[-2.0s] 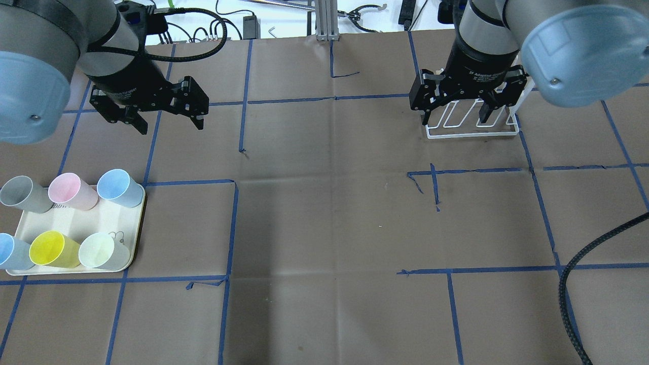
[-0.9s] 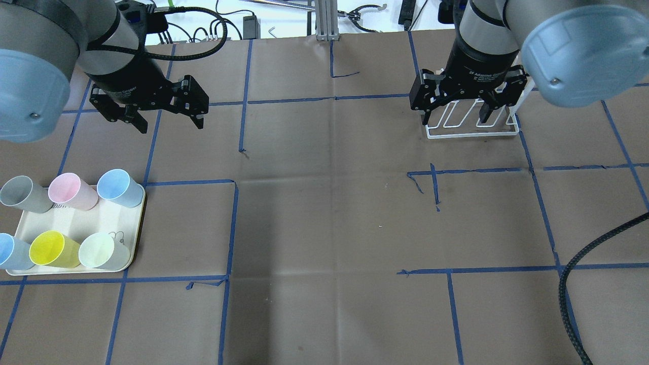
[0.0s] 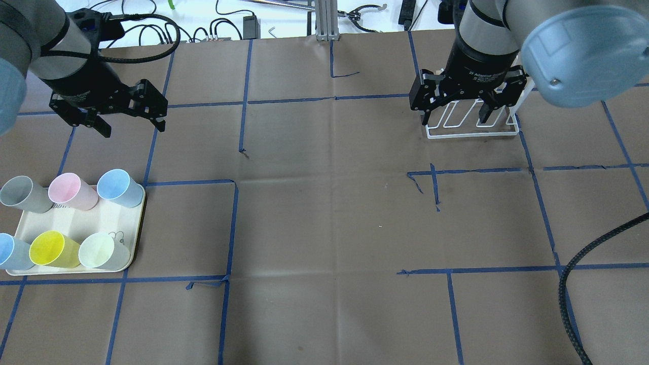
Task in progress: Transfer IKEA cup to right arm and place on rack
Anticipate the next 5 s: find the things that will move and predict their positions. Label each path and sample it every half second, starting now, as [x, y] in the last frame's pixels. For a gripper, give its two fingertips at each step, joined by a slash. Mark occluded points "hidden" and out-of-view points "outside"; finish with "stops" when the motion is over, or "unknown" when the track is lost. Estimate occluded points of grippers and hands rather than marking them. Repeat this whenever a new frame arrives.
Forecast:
light blue cup: [121, 189] [121, 189] [121, 189] [121, 189] [121, 189] [121, 189] [121, 189] [112, 189] [92, 170] [101, 137] [120, 99]
robot's left gripper: [112, 133]/[161, 128] [69, 150]/[115, 146] [79, 164]/[121, 163] [92, 177]/[130, 177] [103, 182]/[140, 182] [112, 192]/[148, 192] [112, 192]/[142, 192] [123, 192]/[125, 192] [107, 171]/[108, 171] [75, 132]/[77, 132] [102, 95]/[103, 95]
robot's right gripper: [425, 120]/[478, 119] [425, 121]/[478, 119] [425, 121]/[478, 119] [425, 121]/[478, 119] [425, 121]/[477, 119] [420, 117]/[471, 116] [412, 91]/[462, 99] [396, 63]/[442, 83] [373, 46]/[414, 72] [356, 36]/[390, 69] [356, 61]/[381, 101]

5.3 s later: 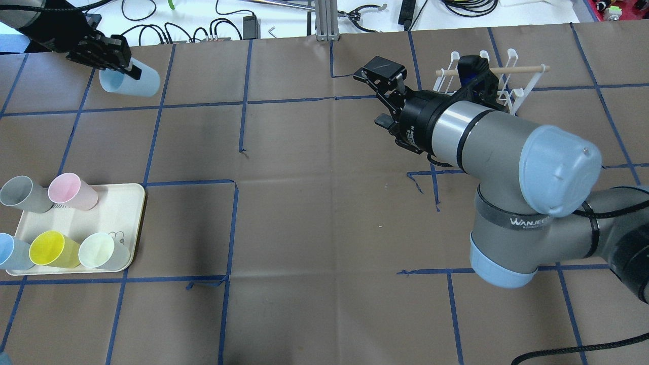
light blue cup: [130, 79] [183, 43] [241, 28] [284, 51] [302, 68] [316, 76] [319, 79] stops
robot's left gripper: [138, 74]/[139, 74] [200, 35]/[201, 35] [247, 28]/[248, 28] [290, 67]/[291, 68] [305, 85]/[306, 86] [318, 93]/[319, 93] [323, 96]/[324, 96] stops
robot's right gripper: [358, 73]/[377, 115] [366, 68]/[376, 116] [366, 70]/[376, 117] [370, 68]/[376, 117] [373, 69]/[373, 120] [362, 76]/[364, 126] [345, 73]/[350, 122] [335, 64]/[341, 113] [331, 53]/[337, 102] [329, 53]/[335, 101] [325, 56]/[331, 98]

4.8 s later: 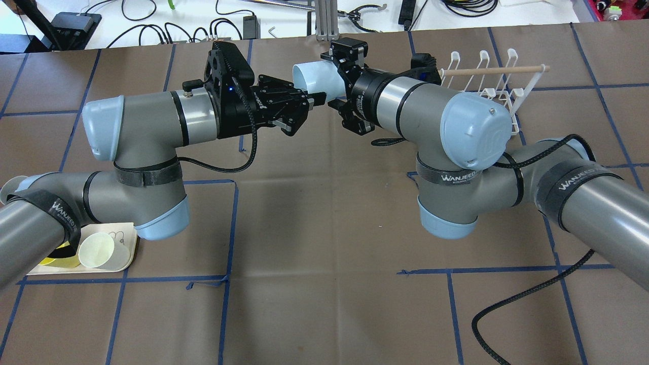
light blue cup: [321, 80] [321, 80] [321, 80] [320, 79] [326, 71] [342, 57] [379, 43] [417, 30] [444, 23] [450, 31] [456, 39]
robot's left gripper: [324, 96]/[325, 97] [324, 96]/[325, 96] [323, 93]/[325, 96] [311, 82]/[329, 104] [265, 65]/[290, 91] [221, 54]/[249, 72] [173, 50]/[208, 56] [159, 80]/[199, 80] [145, 95]/[192, 91] [130, 102]/[180, 99] [73, 129]/[121, 128]
robot's right gripper: [326, 55]/[332, 100] [324, 59]/[329, 94] [324, 58]/[329, 93] [324, 56]/[329, 91] [325, 54]/[330, 89] [345, 29]/[355, 61] [385, 17]/[405, 38] [419, 5]/[446, 12] [435, 3]/[464, 2] [449, 10]/[477, 8] [450, 24]/[477, 23]

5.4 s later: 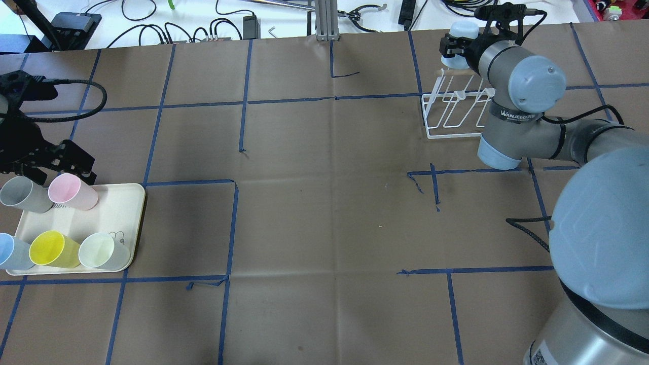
light blue cup: [460, 46] [456, 71] [453, 68] [453, 68] [453, 68] [453, 68] hidden [453, 68] stops
off-white cup: [103, 251] [103, 251] [103, 251] [103, 251] [103, 251] [103, 252] [99, 252] [83, 232] [53, 187] [74, 112] [128, 54]
robot's left gripper: [47, 180]/[93, 179] [52, 217]/[99, 217] [60, 229]/[104, 228] [85, 245]/[126, 244] [92, 251]/[131, 249] [96, 253]/[129, 252] [109, 255]/[113, 255] [96, 235]/[97, 235] [62, 184]/[63, 184] [59, 110]/[60, 110] [131, 50]/[132, 50]
robot's right gripper: [447, 36]/[474, 35] [443, 37]/[479, 36] [440, 21]/[478, 21] outside outside outside/[429, 21] [394, 9]/[412, 54] [398, 9]/[404, 60] [405, 4]/[400, 57] stops

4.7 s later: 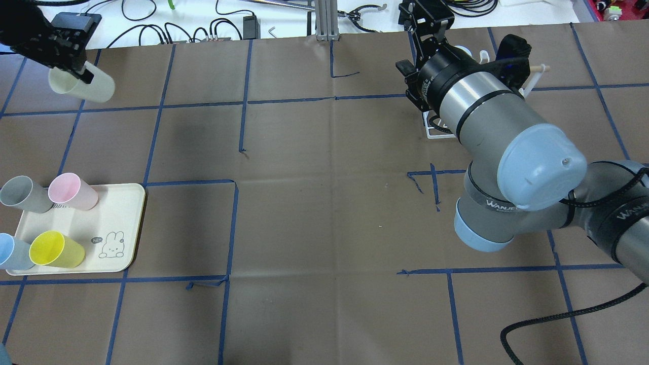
off-white cup: [82, 82] [147, 42] [209, 27] [266, 40] [298, 75] [309, 87] stops
robot's left gripper: [85, 81]/[86, 82] [157, 35]/[158, 35] [222, 22]/[223, 22] [272, 55]/[273, 55] [300, 97]/[300, 98] [308, 107]/[309, 108] stops
robot's right gripper: [405, 5]/[401, 59] [405, 6]/[401, 59] [404, 9]/[400, 62] [403, 11]/[399, 63] [389, 27]/[387, 78] [371, 40]/[371, 91] [367, 50]/[368, 101] [349, 67]/[351, 117] [333, 69]/[337, 120] [321, 61]/[326, 111] [318, 60]/[323, 108]

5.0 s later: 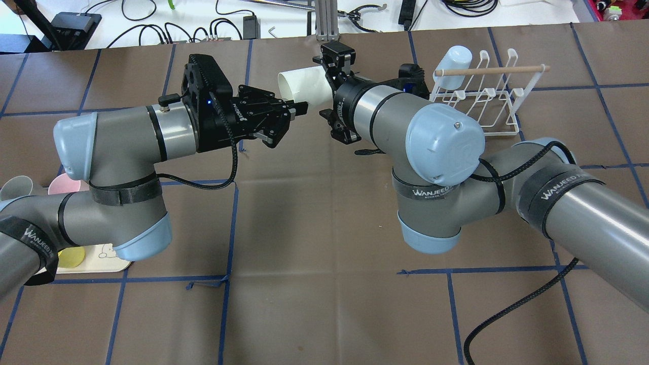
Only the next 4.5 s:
off-white cup: [307, 87] [306, 86] [306, 86] [306, 86] [305, 86] [305, 87] [306, 85] [308, 77] [335, 65] [388, 53]
robot's left gripper: [306, 105]/[307, 106] [306, 105]/[307, 105] [306, 104]/[307, 105] [306, 104]/[306, 105] [306, 103]/[306, 104] [302, 98]/[309, 106] [282, 86]/[307, 116] [226, 71]/[254, 94] [173, 63]/[207, 76] [148, 68]/[189, 74]
robot's right gripper: [318, 60]/[323, 109] [316, 58]/[322, 107] [315, 59]/[321, 108] [315, 60]/[320, 105] [314, 63]/[318, 98] [314, 63]/[318, 97] [314, 63]/[318, 97] [316, 54]/[320, 88] [347, 36]/[358, 66] [386, 26]/[407, 46]

